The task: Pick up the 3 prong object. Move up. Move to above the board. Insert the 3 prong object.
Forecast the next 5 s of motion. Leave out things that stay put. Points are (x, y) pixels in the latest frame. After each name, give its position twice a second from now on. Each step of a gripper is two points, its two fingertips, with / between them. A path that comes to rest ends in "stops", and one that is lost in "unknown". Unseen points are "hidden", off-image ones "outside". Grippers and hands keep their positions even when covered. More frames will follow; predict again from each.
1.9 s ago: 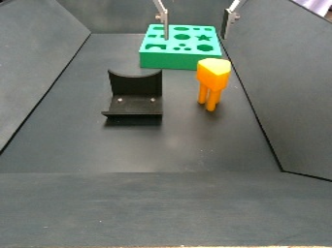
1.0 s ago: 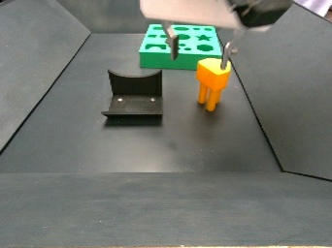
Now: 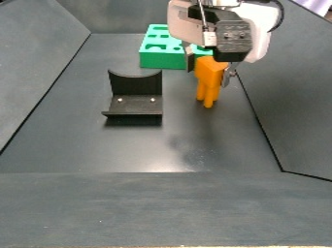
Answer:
orange three-prong object: (210, 80) (210, 80) (208, 79) (205, 77) (206, 67) (207, 58) (199, 36) (190, 12) (187, 1) hidden hidden
gripper: (191, 72)/(221, 85) (191, 73)/(218, 88) (202, 76)/(213, 83) (199, 74)/(209, 81) (199, 72)/(209, 79) (201, 59)/(212, 66) (193, 33)/(203, 39) outside/(196, 4) outside outside outside

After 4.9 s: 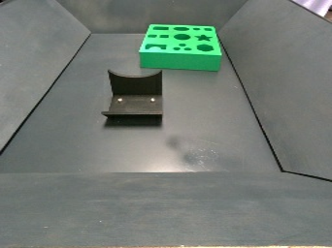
orange three-prong object: hidden hidden hidden hidden (178, 7) (176, 15) (178, 21) (180, 24) (181, 27) (183, 31) (185, 36)
gripper: outside outside outside outside (170, 6)/(185, 7) (167, 17)/(181, 17) (170, 20)/(184, 20) (172, 25)/(186, 26) (173, 27)/(187, 28) (179, 29)/(192, 29) (177, 41)/(190, 41)

